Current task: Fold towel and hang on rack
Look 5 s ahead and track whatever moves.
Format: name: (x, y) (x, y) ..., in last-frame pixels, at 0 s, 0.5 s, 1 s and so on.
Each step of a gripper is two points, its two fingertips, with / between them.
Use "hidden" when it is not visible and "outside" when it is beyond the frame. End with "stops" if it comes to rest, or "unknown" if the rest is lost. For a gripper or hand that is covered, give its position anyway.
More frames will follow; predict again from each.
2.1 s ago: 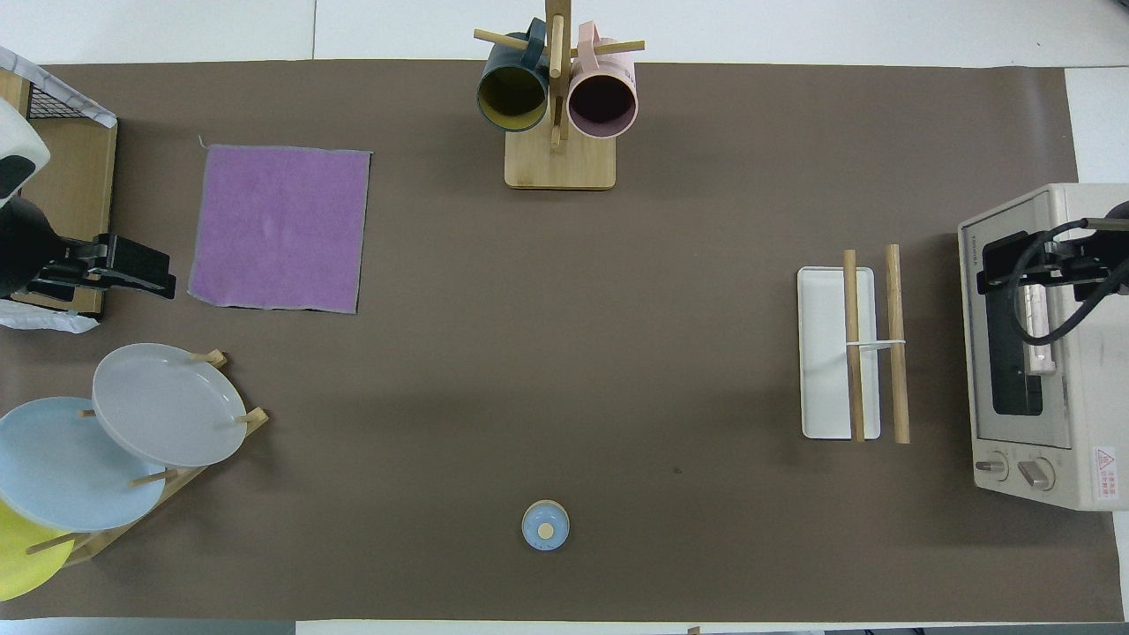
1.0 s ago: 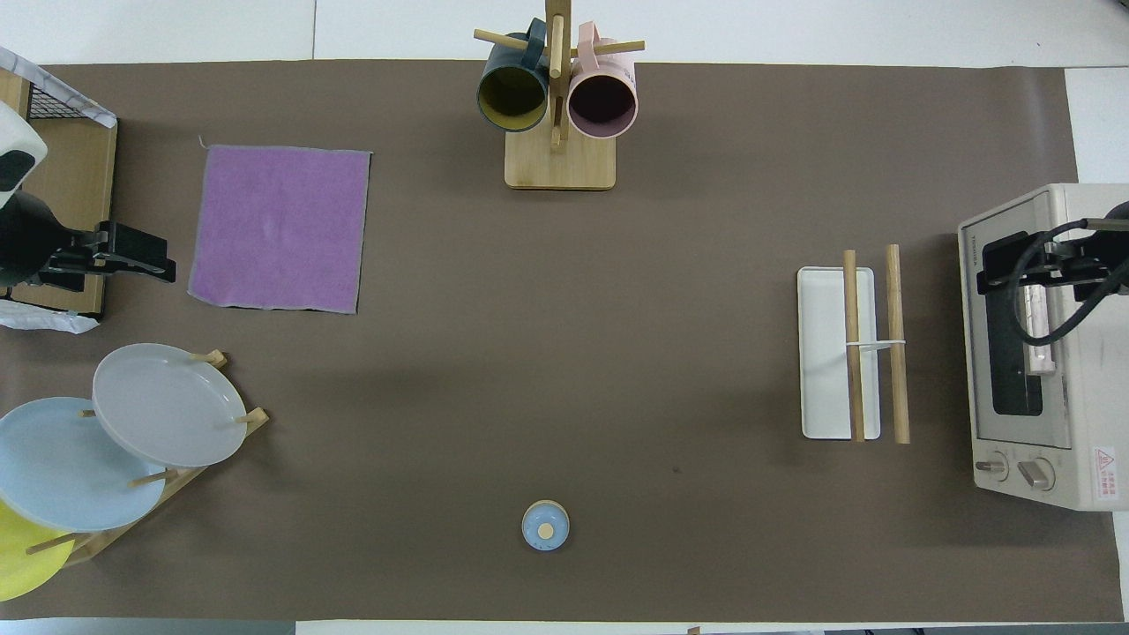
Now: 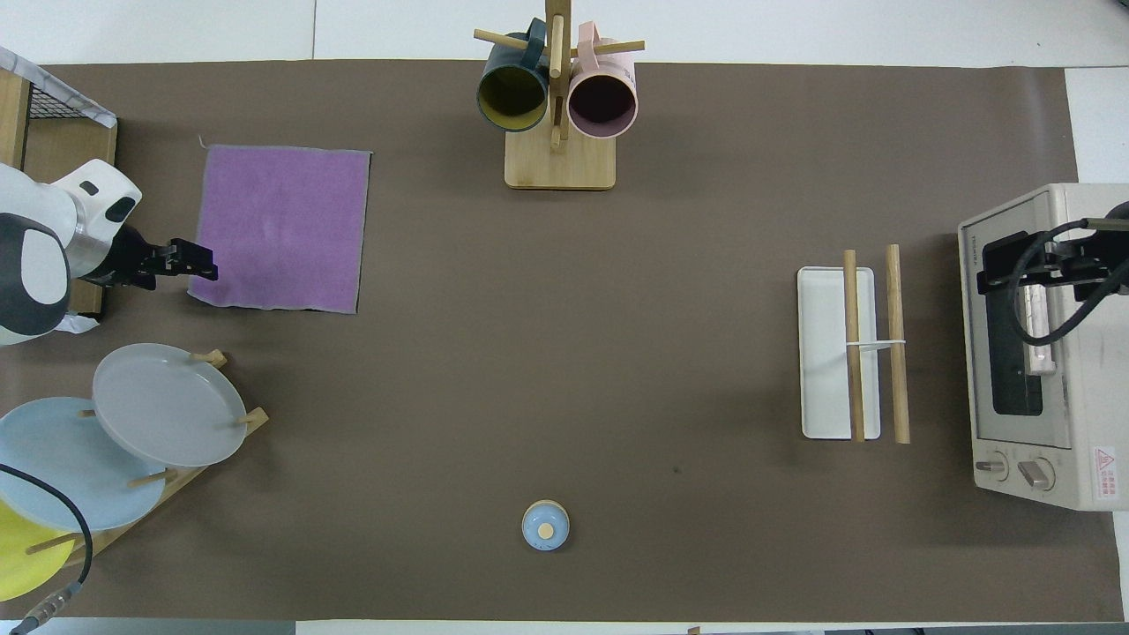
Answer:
purple and grey towel: (280, 228) (280, 228) (280, 228) (280, 228) (280, 228) (280, 225) (296, 225) (316, 229) (321, 238) stops
robot's left gripper: (209, 271)/(151, 280) (206, 275)/(159, 284) (208, 274)/(173, 281) (199, 280)/(190, 281) (198, 279)/(197, 280) (185, 260)/(184, 260) (220, 244)/(219, 243) (311, 280)/(310, 279) (318, 304)/(318, 304) (335, 303)/(300, 296) (278, 270)/(215, 262)

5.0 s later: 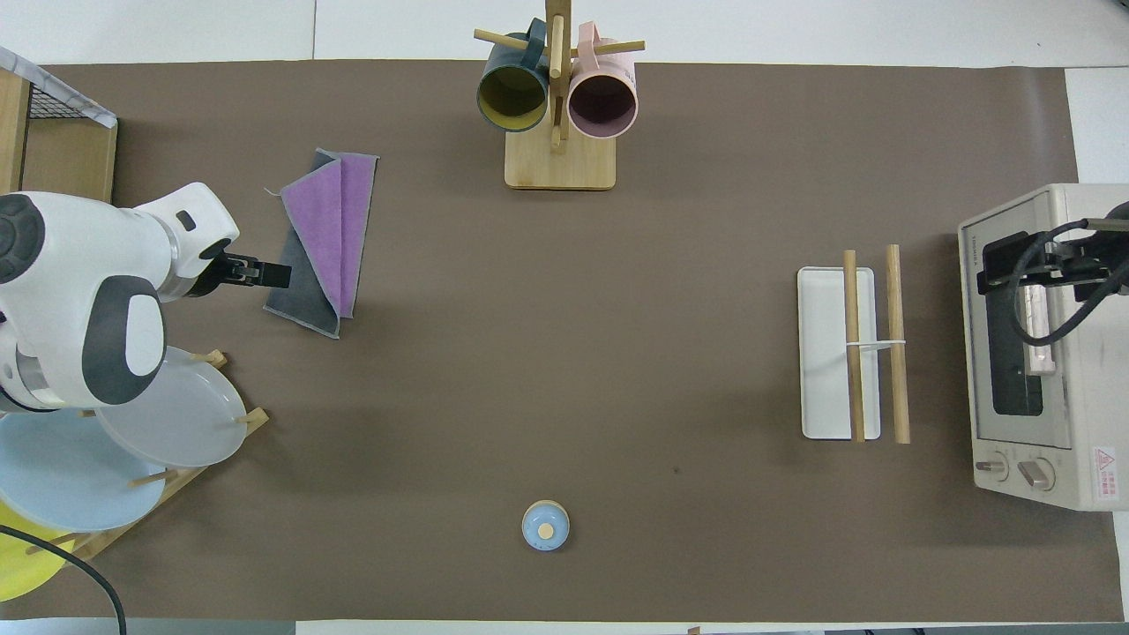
purple and grey towel: (321, 242) (321, 242) (321, 242) (321, 242) (321, 242) (320, 242) (313, 243) (300, 246) (345, 256) (384, 255) (397, 261)
robot's left gripper: (279, 271)/(216, 263) (285, 255)/(240, 254) (310, 257)/(272, 256) (308, 262)/(271, 257) (300, 263)/(275, 258) (299, 265)/(278, 260) (294, 265)/(291, 264) (287, 247)/(283, 248) (315, 223)/(311, 227) (366, 234)/(363, 240) (366, 234)/(363, 240)
robot's right gripper: (1076, 288)/(984, 282) (1076, 288)/(984, 282) (1076, 288)/(984, 282) (1076, 288)/(984, 282) (1076, 288)/(984, 282) (1076, 288)/(984, 282) (1075, 284)/(983, 278) (1019, 265)/(929, 267) (937, 286)/(858, 272) (822, 297)/(771, 229) (686, 298)/(665, 202)

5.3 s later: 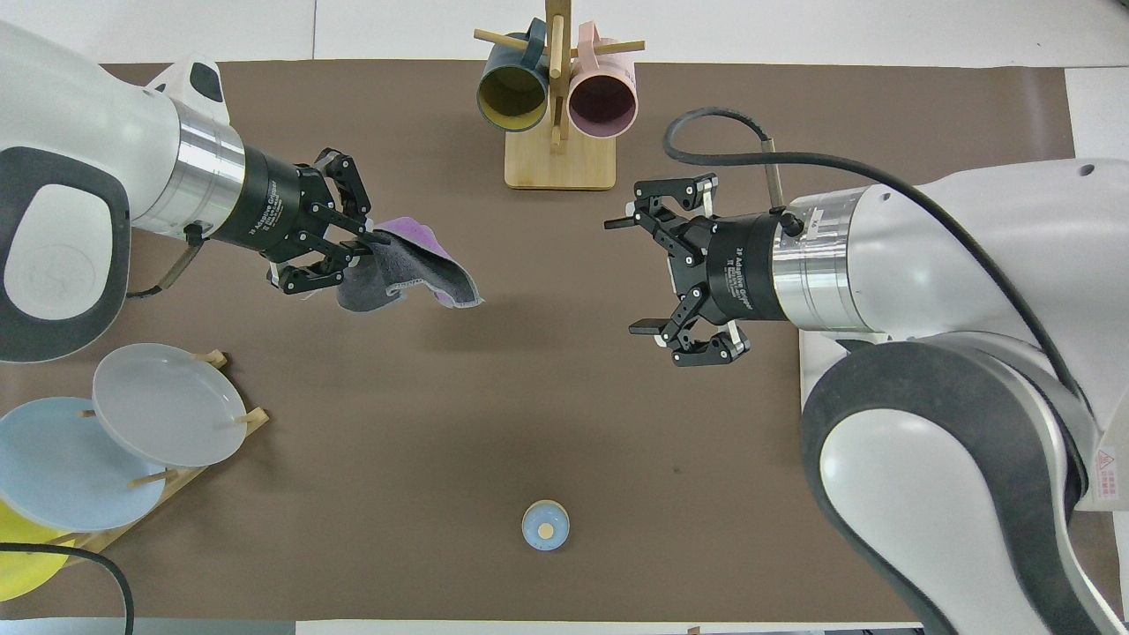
purple and grey towel: (406, 265) (408, 263) (411, 261) (414, 259) (414, 259) (413, 259) (413, 260) (413, 260) (413, 261) (423, 255) (433, 248)
robot's left gripper: (378, 240)/(376, 246) (381, 238)/(379, 244) (381, 238)/(379, 244) (388, 234)/(386, 240) (390, 232)/(388, 239) (392, 231)/(390, 238) (398, 228)/(396, 235) (398, 228)/(396, 235) (402, 226)/(402, 233) (404, 225)/(403, 232) (406, 208)/(403, 247)
robot's right gripper: (636, 321)/(613, 227) (642, 322)/(620, 228) (569, 333)/(557, 236) (491, 332)/(491, 238) (438, 342)/(445, 252) (435, 330)/(443, 241) (431, 297)/(439, 208) (437, 256)/(439, 215) (427, 272)/(428, 223) (428, 238)/(428, 236) (426, 236)/(426, 234)

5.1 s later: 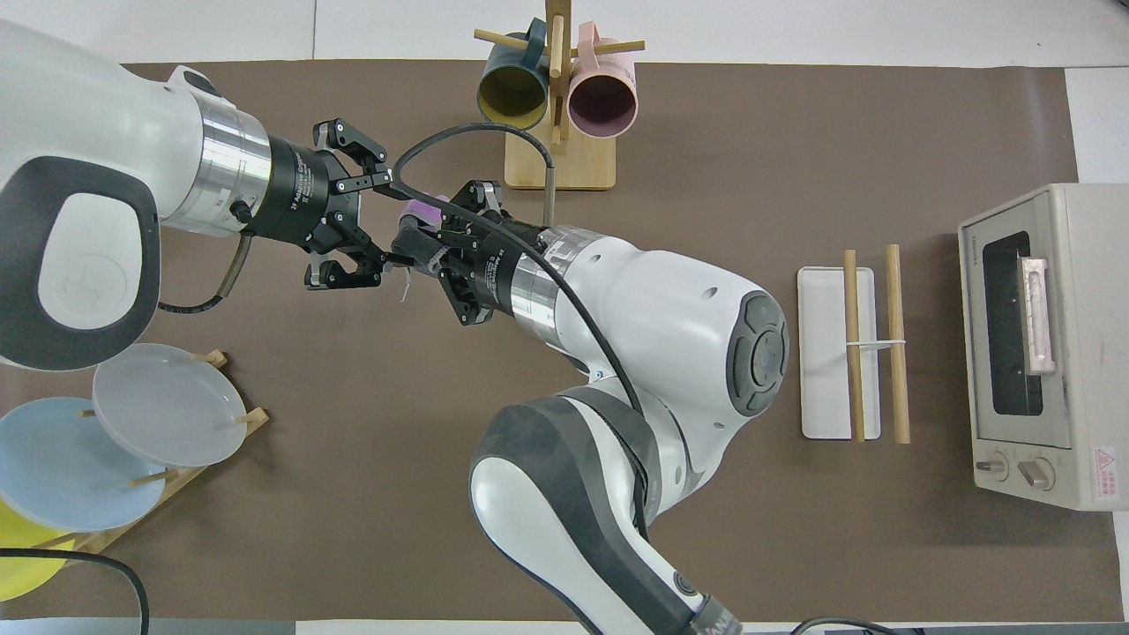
purple and grey towel: (436, 247) (509, 274) (582, 302) (653, 326) (732, 336) (784, 350) (839, 353) (875, 347) (874, 347) (871, 348) (864, 349)
robot's left gripper: (406, 198)/(404, 254) (401, 179)/(401, 268) (401, 179)/(401, 268) (403, 178)/(408, 267) (356, 211)/(366, 302) (302, 214)/(284, 302) (193, 217)/(134, 275) (167, 268)/(78, 285) (174, 311)/(77, 315) (179, 291)/(86, 295) (172, 291)/(77, 295)
robot's right gripper: (425, 235)/(425, 233) (435, 276)/(435, 274) (548, 288)/(547, 287) (654, 317)/(652, 318) (771, 321)/(769, 321) (852, 341)/(850, 341) (898, 336)/(897, 337) (954, 340)/(952, 340) (953, 342)/(951, 342) (976, 333)/(935, 345) (1033, 305)/(952, 329)

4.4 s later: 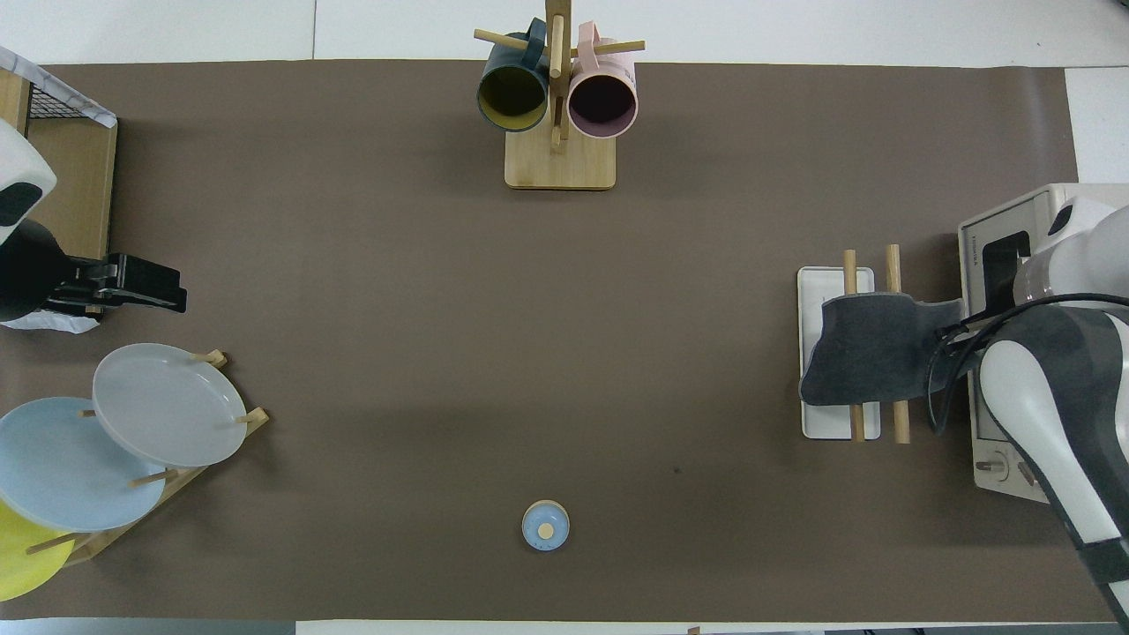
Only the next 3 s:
robot's left gripper: (174, 299)/(79, 303) (180, 288)/(86, 292) (165, 302)/(69, 307) (158, 303)/(61, 308) (147, 304)/(49, 309) (129, 307)/(27, 313) (216, 290)/(134, 296)
robot's right gripper: (965, 338)/(941, 345) (1013, 313)/(937, 336) (1073, 304)/(982, 321) (1068, 284)/(977, 298) (1071, 270)/(979, 284) (1069, 277)/(976, 286) (1060, 278)/(970, 283)

